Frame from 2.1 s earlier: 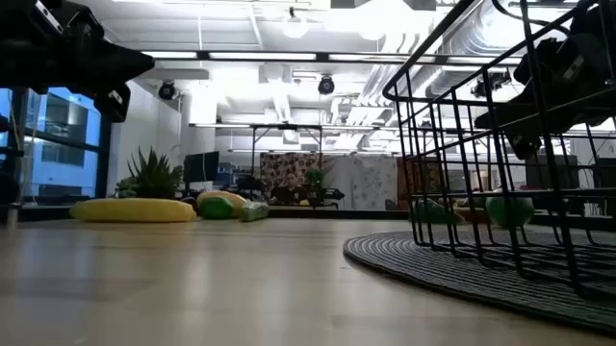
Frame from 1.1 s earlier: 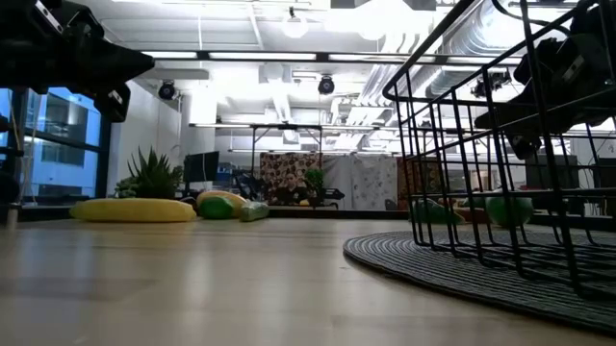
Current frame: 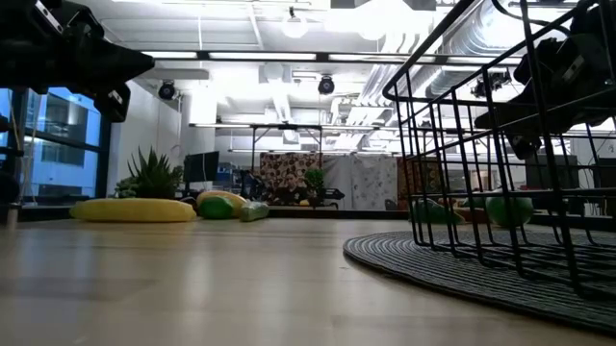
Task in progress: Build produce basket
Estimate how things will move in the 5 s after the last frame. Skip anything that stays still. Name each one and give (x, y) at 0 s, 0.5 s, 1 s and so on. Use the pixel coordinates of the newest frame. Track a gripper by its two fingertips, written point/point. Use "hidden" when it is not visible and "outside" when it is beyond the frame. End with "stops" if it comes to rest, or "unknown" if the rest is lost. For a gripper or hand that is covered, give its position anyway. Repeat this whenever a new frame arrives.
robot's left gripper: (157, 65)/(157, 65) (157, 65)/(157, 65) (157, 65)/(157, 65) (159, 67)/(159, 66) (168, 5)/(167, 0) (194, 13)/outside (201, 24)/outside stops
robot's right gripper: (474, 124)/(474, 124) (474, 124)/(474, 124) (474, 124)/(474, 124) (474, 124)/(474, 124) (474, 124)/(474, 124) (474, 124)/(474, 124) (468, 71)/(468, 71) outside (452, 19)/(452, 21) (451, 23)/(448, 34) (453, 34)/(453, 34)

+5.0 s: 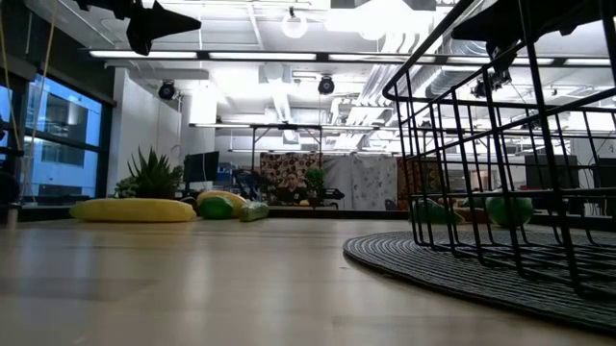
yellow banana: (133, 210) (133, 210) (133, 210) (133, 210) (133, 210) (133, 210) (131, 210) (128, 210) (129, 210) (159, 188) (227, 132)
robot's left gripper: (201, 24)/outside (201, 23)/outside (197, 67)/(204, 56) (160, 153)/(168, 155) (144, 195)/(149, 204) (143, 209)/(142, 220) (141, 215)/(140, 222) (140, 216)/(140, 220) (140, 217)/(140, 220) (177, 199)/(178, 200) (248, 125)/(253, 122)

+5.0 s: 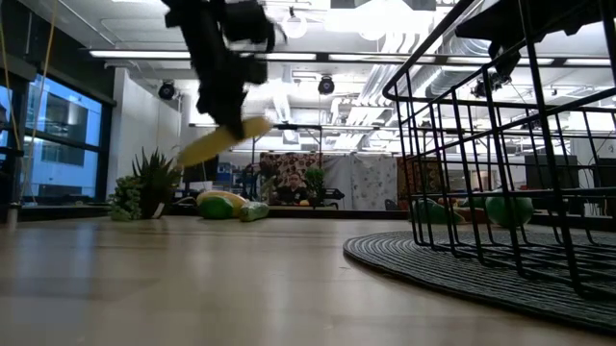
yellow banana: (223, 140) (285, 19) (289, 3) (273, 6) (271, 6) (290, 11) (349, 16) (370, 22) (372, 25) stops
robot's left gripper: (242, 134)/(246, 131) outside outside outside outside outside outside outside stops
robot's right gripper: (457, 32)/(457, 32) (456, 26)/(456, 26) (455, 25)/(455, 25) (455, 22)/(455, 22) (462, 11)/(462, 11) outside outside/(403, 11) outside/(375, 0) outside outside outside

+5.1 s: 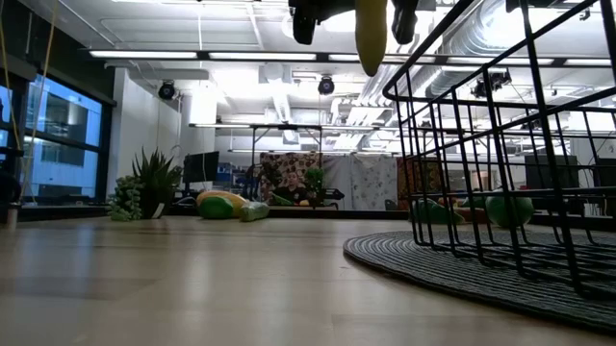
yellow banana: (371, 28) (371, 28) (370, 29) (369, 31) (376, 30) (388, 30) (403, 27) (423, 22) hidden (557, 44) (559, 137)
robot's left gripper: outside outside (380, 2)/outside (354, 7)/outside (309, 2)/outside outside outside stops
robot's right gripper: outside outside outside outside outside outside outside outside outside outside/(591, 76) (606, 182)/(571, 190)

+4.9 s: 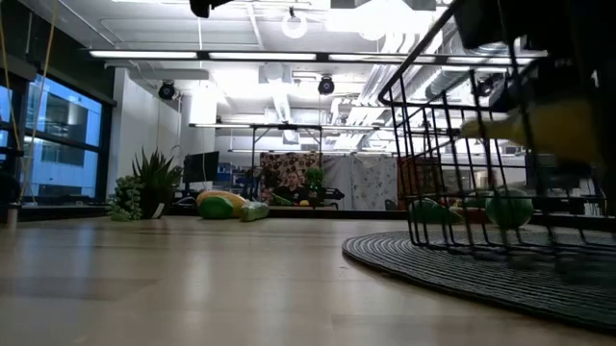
yellow banana: (558, 130) (559, 159) (551, 165) (550, 203) (549, 220) stops
robot's right gripper: (606, 166)/(571, 177) (597, 194)/(565, 200) (549, 194)/(529, 199) (553, 183)/(523, 193) outside/(580, 101) outside/(433, 29) outside/(388, 21) outside/(383, 6) stops

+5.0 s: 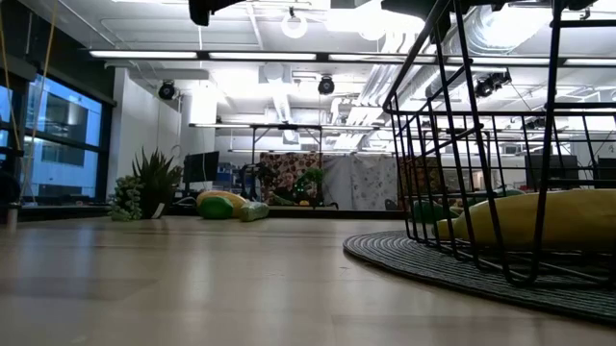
pale green cucumber: (254, 211) (254, 211) (254, 211) (254, 211) (254, 211) (254, 211) (254, 211) (254, 211) (255, 204) (256, 186) (258, 170)
robot's left gripper: outside outside (254, 73)/(277, 59) (243, 179)/(270, 175) (242, 196)/(270, 194) (240, 202)/(268, 200) (233, 203)/(262, 201) (235, 212)/(265, 211) (236, 211)/(260, 210) (241, 209)/(254, 210) (253, 142)/(264, 141)

